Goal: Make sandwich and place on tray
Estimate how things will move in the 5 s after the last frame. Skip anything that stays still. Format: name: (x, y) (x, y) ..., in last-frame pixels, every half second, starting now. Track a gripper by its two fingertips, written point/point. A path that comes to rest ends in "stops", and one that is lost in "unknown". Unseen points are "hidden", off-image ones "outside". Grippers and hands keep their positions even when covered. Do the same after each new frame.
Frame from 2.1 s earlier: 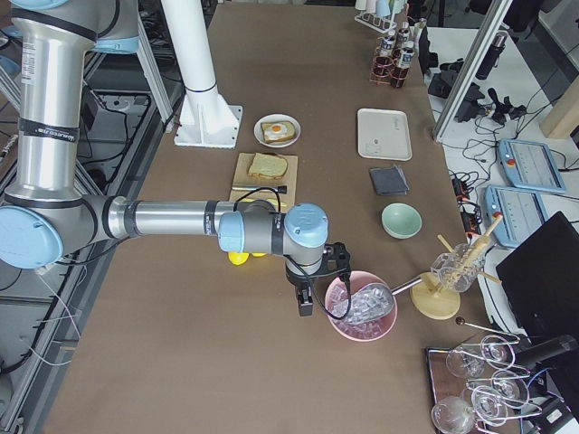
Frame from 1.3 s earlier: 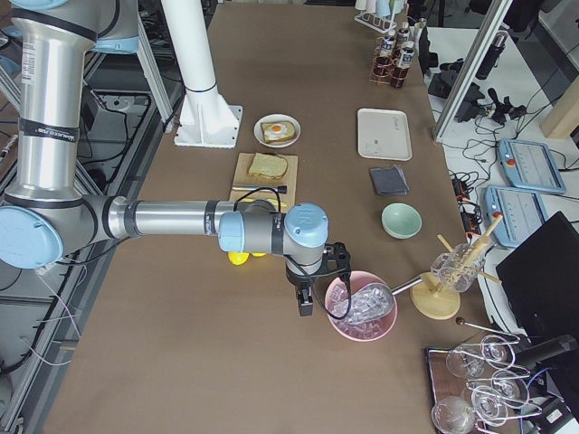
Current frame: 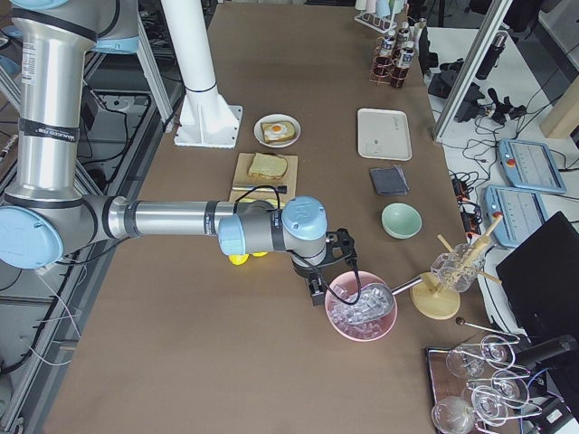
plain bread slice: (268, 165) (268, 165) hidden hidden hidden hidden (268, 165) (268, 165) (268, 165) (269, 161) (273, 151)
robot's left gripper: outside outside (345, 0)/(338, 5) (337, 24)/(334, 29) (322, 55)/(321, 60) (308, 77)/(307, 82) stops
robot's right gripper: (306, 268)/(315, 298) (315, 247)/(326, 276) (326, 206)/(338, 232) (320, 173)/(325, 197) (299, 152)/(298, 173) (277, 151)/(273, 170) (264, 159)/(259, 176) (257, 163)/(253, 177) (257, 166)/(253, 179) (256, 171)/(255, 172) (259, 155)/(259, 157)

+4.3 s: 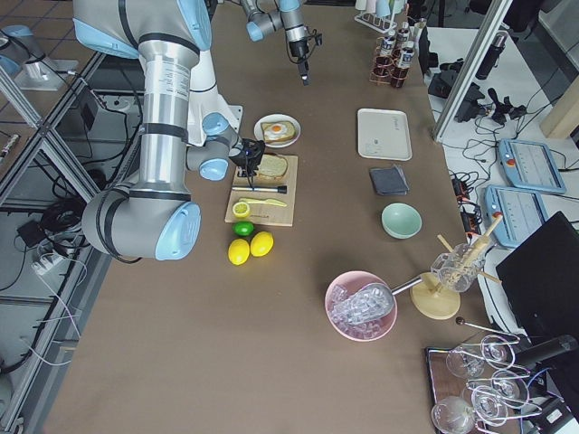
plain bread slice: (268, 165) (272, 155) (275, 145) (278, 136) (280, 130) stops
robot's left gripper: (307, 80)/(305, 85) (306, 80)/(305, 85) (306, 81)/(305, 86) (306, 82)/(304, 86) (306, 82)/(305, 86) (306, 82)/(305, 86) (306, 82)/(305, 86) (305, 82)/(304, 87) (289, 93)/(289, 99) (276, 102)/(275, 108) (274, 109)/(273, 113)
robot's right gripper: (256, 169)/(254, 175) (257, 164)/(256, 165) (261, 143)/(261, 144) (266, 129)/(266, 130) (270, 125)/(270, 126) (271, 130)/(271, 131) (272, 127)/(273, 134) (290, 128)/(292, 147) (322, 147)/(322, 167) (332, 163)/(336, 183) (333, 167)/(337, 187)

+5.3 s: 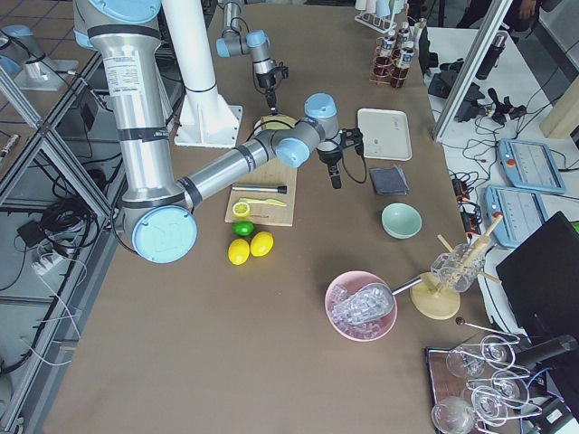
plain bread slice: (279, 128) (279, 128) (279, 128) (284, 124) (295, 120) (331, 118) (367, 117) (386, 118) (387, 122) (388, 126) (388, 127)
round white plate: (277, 130) (277, 130) (277, 130) (282, 128) (292, 125) (328, 124) (364, 122) (382, 123) (383, 127) (383, 131) (384, 132)
bread slice with fried egg: (278, 132) (278, 132) (278, 132) (283, 129) (294, 126) (330, 125) (365, 123) (383, 124) (384, 128) (385, 132) (385, 133)
robot's left gripper: (274, 111)/(274, 114) (275, 114)/(274, 116) (275, 117)/(275, 118) (279, 116)/(279, 116) (297, 108)/(297, 108) (334, 103)/(334, 103) (371, 103)/(371, 103) (383, 105)/(383, 106) (383, 109)/(383, 109) (386, 99)/(387, 106) (378, 73)/(378, 80)
robot's right gripper: (333, 167)/(337, 187) (333, 168)/(337, 188) (333, 168)/(337, 189) (332, 175)/(336, 195) (336, 191)/(342, 213) (334, 203)/(344, 227) (326, 220)/(336, 246) (323, 228)/(333, 255) (323, 231)/(333, 258) (322, 234)/(332, 260) (320, 240)/(330, 267)

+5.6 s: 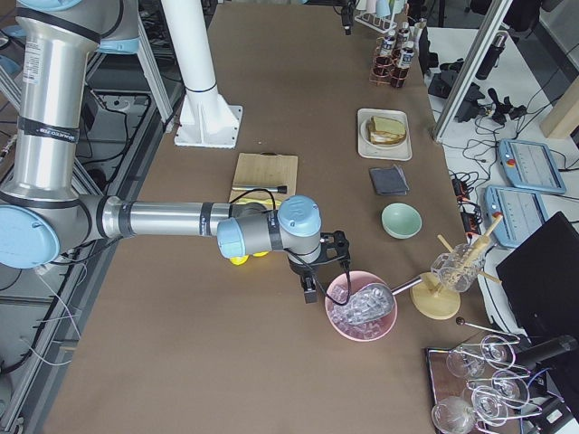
robot's left gripper: (350, 27)/(347, 35) outside/(336, 5) outside outside outside outside stops
robot's right gripper: (305, 266)/(310, 296) (306, 273)/(309, 305) (298, 285)/(301, 319) (294, 289)/(296, 323) (287, 294)/(288, 328) (283, 296)/(284, 330) (287, 290)/(285, 324) (293, 281)/(290, 313) stops

